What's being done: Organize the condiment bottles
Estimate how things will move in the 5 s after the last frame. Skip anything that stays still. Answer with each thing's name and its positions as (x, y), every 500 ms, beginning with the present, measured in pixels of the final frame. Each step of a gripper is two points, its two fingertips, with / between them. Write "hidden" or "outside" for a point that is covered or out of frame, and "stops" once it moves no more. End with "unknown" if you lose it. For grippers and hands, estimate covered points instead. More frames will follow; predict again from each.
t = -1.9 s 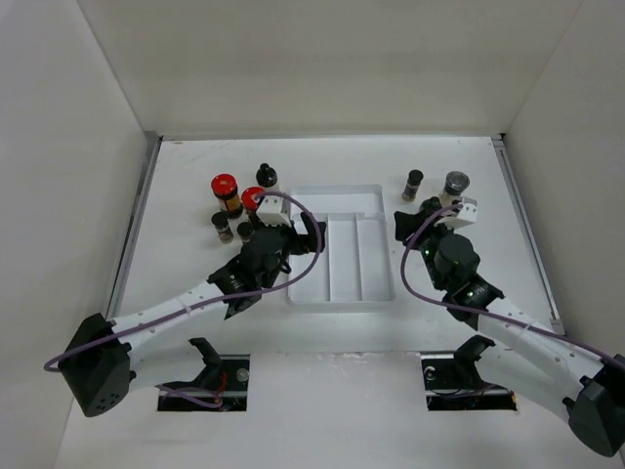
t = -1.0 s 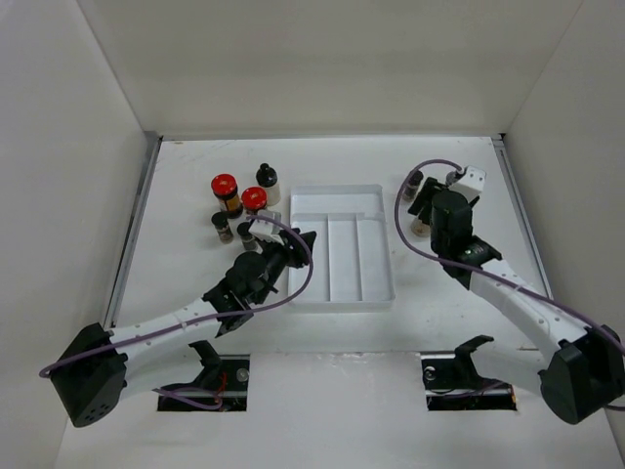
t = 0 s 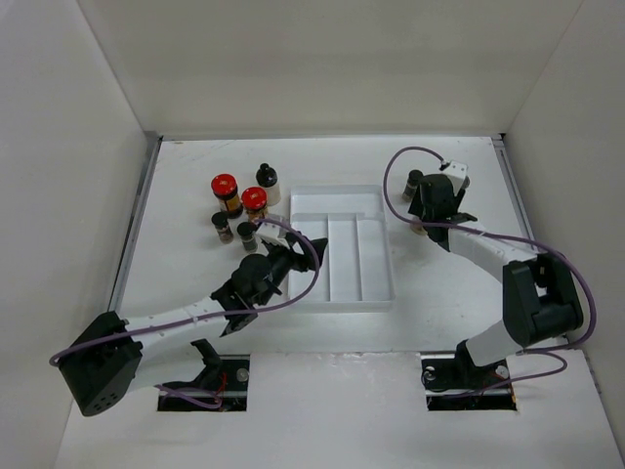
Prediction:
black-capped bottle of brown spice: (423, 216) (359, 188) (320, 187) (312, 194) stops
grey-topped grinder: (452, 192) (452, 192) (452, 192) (452, 192) hidden (452, 192) (452, 192) (442, 180) (367, 179) (342, 188) (343, 191)
robot's left gripper: (301, 232)/(326, 238) (286, 227)/(308, 234) (268, 227)/(290, 230) (269, 228)/(290, 230) (272, 229)/(294, 232) (275, 230)/(296, 233) stops
robot's right gripper: (421, 203)/(443, 209) (369, 168)/(392, 171) (306, 182)/(327, 181) (302, 187)/(329, 185) (421, 154)/(439, 162) (444, 182)/(472, 197) (445, 177)/(467, 186) (448, 164)/(471, 173) (349, 148)/(374, 149) (331, 177)/(353, 177) (331, 181)/(360, 182)

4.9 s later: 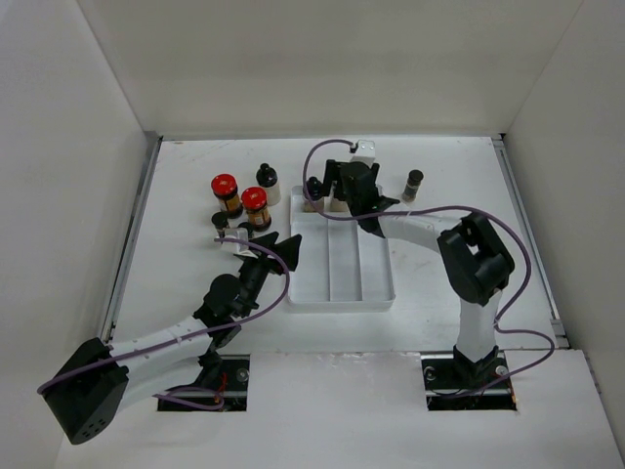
small black-lidded spice jar: (413, 186) (413, 186) (412, 186) (411, 186) (397, 174) (376, 181) (369, 190) stops
robot's left gripper: (277, 231)/(299, 234) (278, 231)/(299, 234) (278, 232)/(300, 235) (277, 231)/(299, 234) (277, 231)/(299, 234) (277, 231)/(299, 233) (276, 230)/(298, 233) (264, 219)/(289, 216) (242, 204)/(274, 196) stops
robot's right gripper: (327, 179)/(356, 181) (410, 154)/(428, 161) (407, 174)/(429, 179) (409, 172)/(423, 175) (403, 159)/(418, 162) (368, 166)/(383, 168) (361, 179)/(383, 181) (385, 181)/(397, 183) (381, 213)/(399, 217) (378, 220)/(402, 226) (377, 219)/(401, 225)

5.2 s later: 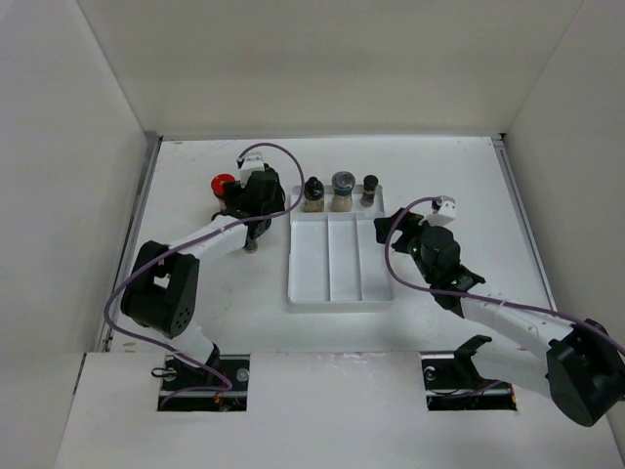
red-lidded sauce jar: hidden hidden hidden (333, 226) (345, 223) stops
robot's left gripper: (241, 204)/(271, 199) (248, 201)/(272, 198) (262, 191)/(289, 189) (320, 213)/(346, 218) (336, 213)/(360, 218) (323, 198)/(356, 203) (215, 184)/(249, 172) (210, 191)/(241, 179) (216, 193)/(237, 185) (217, 186)/(240, 178) (225, 165)/(252, 158)
robot's right gripper: (376, 219)/(401, 225) (374, 220)/(399, 226) (376, 218)/(401, 224) (391, 216)/(415, 226) (396, 217)/(419, 228) (396, 217)/(419, 228) (394, 218)/(418, 229) (391, 219)/(415, 230) stops

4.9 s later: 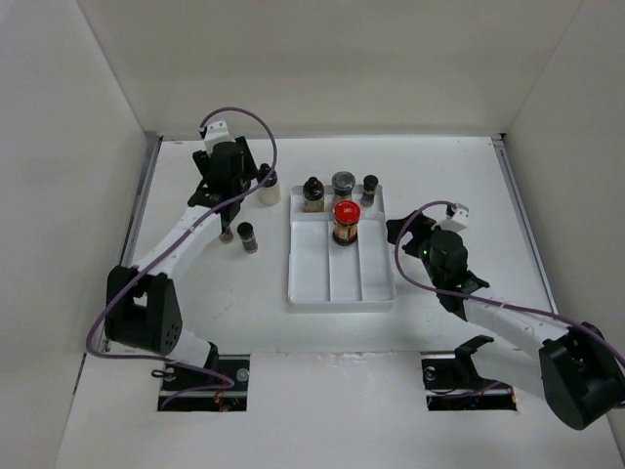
red-lidded sauce jar: hidden (271, 198) (307, 224) (343, 250) stops
robot's left gripper: (219, 169)/(245, 161) (273, 201)/(301, 202) (323, 232)/(349, 240) (335, 237)/(359, 245) (333, 228)/(365, 237) (258, 174)/(292, 169) (252, 175)/(281, 171) (255, 176)/(281, 173) (256, 177)/(276, 175) (281, 176)/(304, 176) (306, 192)/(328, 195)

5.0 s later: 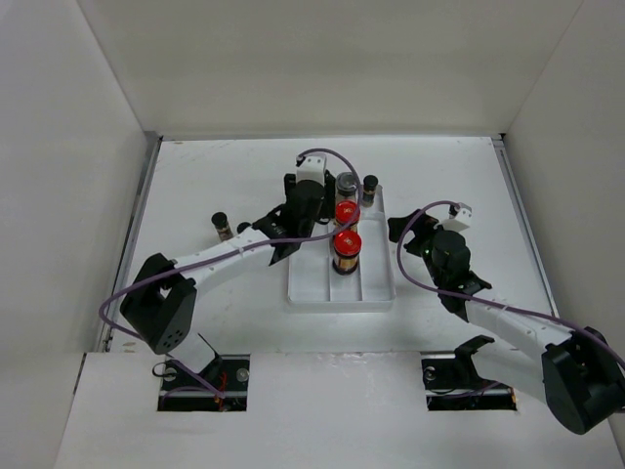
robot's left gripper: (306, 193)/(328, 196) (293, 210)/(315, 213) (301, 214)/(322, 217) (288, 214)/(321, 217) (243, 225)/(268, 220) (238, 224)/(259, 217) (235, 226)/(257, 219) (237, 233)/(254, 228) (250, 226)/(266, 223) (298, 246)/(313, 248) (303, 239)/(317, 241)

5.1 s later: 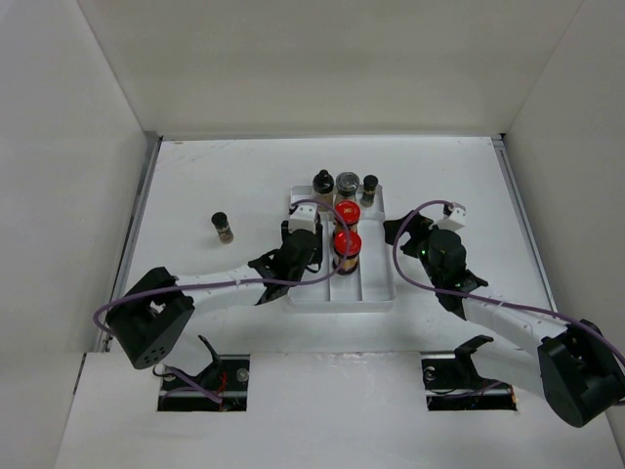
small black-lidded spice jar: (223, 227) (223, 227) hidden hidden hidden hidden hidden hidden (309, 275) stops
robot's left gripper: (303, 239)/(318, 241) (293, 230)/(320, 233) (219, 223)/(245, 211) (208, 229)/(229, 217) (220, 219)/(233, 212) (277, 241)/(293, 241) (303, 263)/(318, 267) (301, 265)/(320, 270) (283, 250)/(321, 259) (226, 236)/(260, 224) (228, 243)/(256, 223)
robot's right gripper: (386, 222)/(410, 231) (386, 222)/(410, 231) (387, 222)/(409, 231) (385, 223)/(407, 231) (382, 223)/(405, 231) (382, 223)/(405, 231) (382, 223)/(405, 231) (382, 223)/(405, 231) (382, 222)/(405, 230) (395, 223)/(402, 225) (398, 221)/(399, 221)

